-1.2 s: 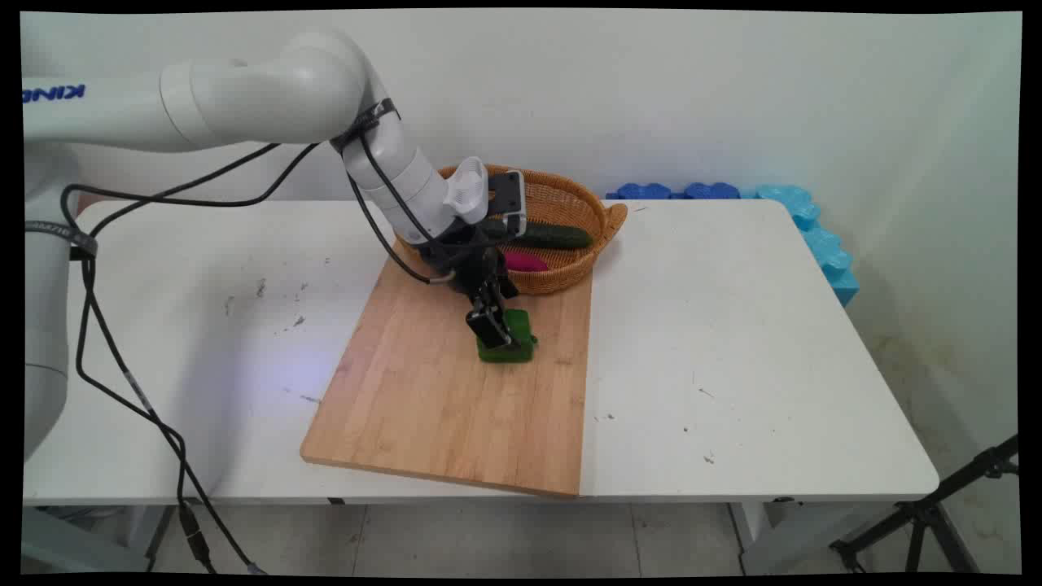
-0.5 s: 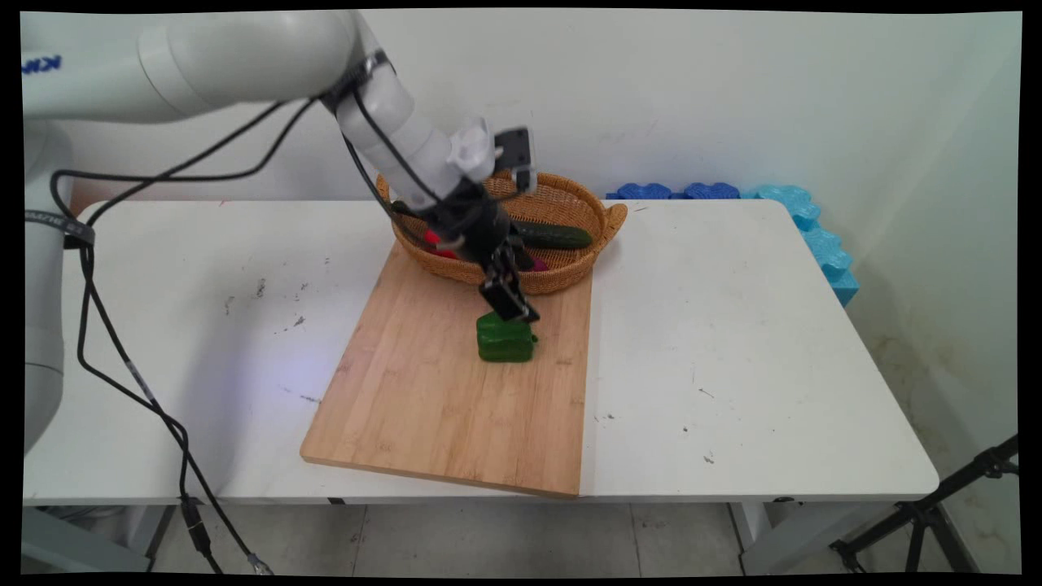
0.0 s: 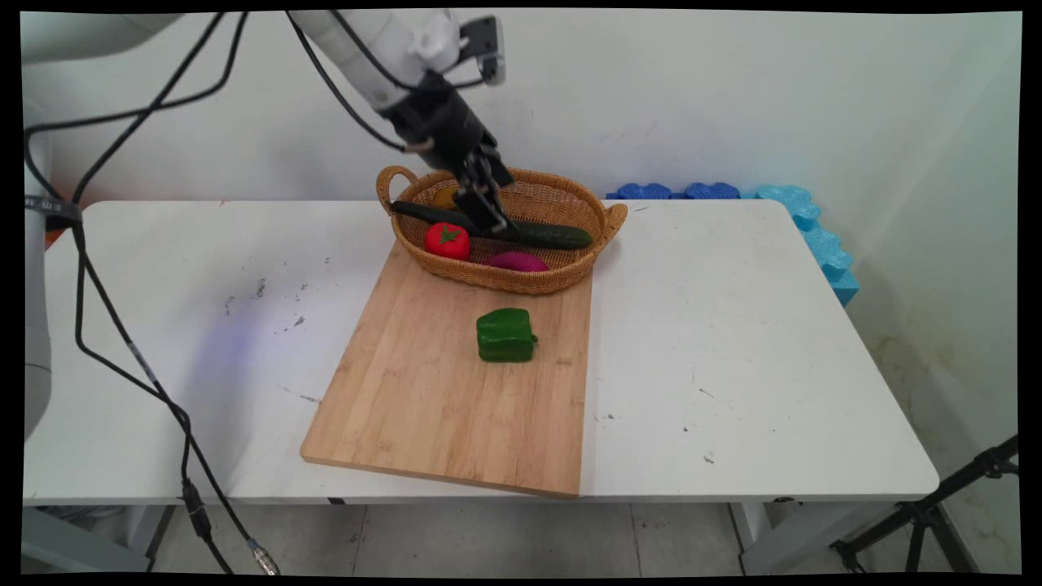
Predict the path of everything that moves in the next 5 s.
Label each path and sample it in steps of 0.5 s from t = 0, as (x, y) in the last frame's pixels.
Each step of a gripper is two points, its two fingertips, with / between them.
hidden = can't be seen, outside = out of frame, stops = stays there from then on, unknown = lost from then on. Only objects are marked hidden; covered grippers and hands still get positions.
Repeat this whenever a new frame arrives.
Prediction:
dark green cucumber: (495, 228) (495, 228) (495, 228) (495, 228) (495, 228) (495, 226) (495, 224) (495, 219) (496, 195) (482, 167) (442, 185)
black robot gripper: (498, 231)/(510, 184) (493, 214)/(499, 170) (488, 198)/(488, 156) (491, 213)/(491, 177) (495, 233)/(497, 202) (498, 235)/(499, 207) (501, 237)/(501, 212) (504, 235)/(504, 212) (507, 211)/(507, 187) (494, 183)/(496, 159) (455, 205)/(462, 179)

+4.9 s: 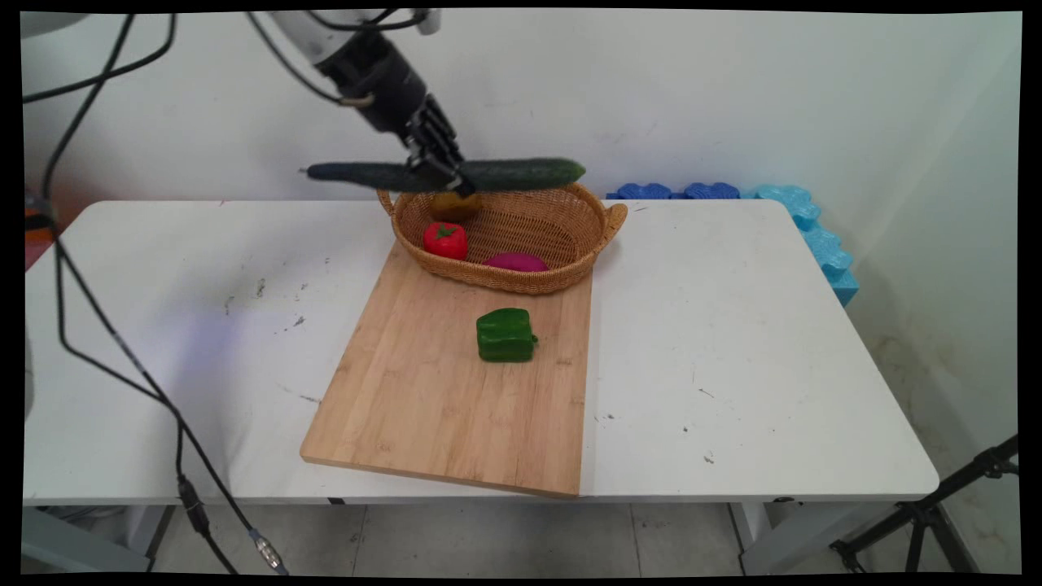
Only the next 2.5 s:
dark green cucumber: (446, 176) (418, 246) (418, 313) (439, 338) (450, 359) (459, 376)
black robot gripper: (459, 195)/(466, 169) (431, 267)/(441, 241) (432, 335)/(439, 304) (448, 359)/(455, 328) (458, 377)/(466, 343) (466, 391)/(475, 355)

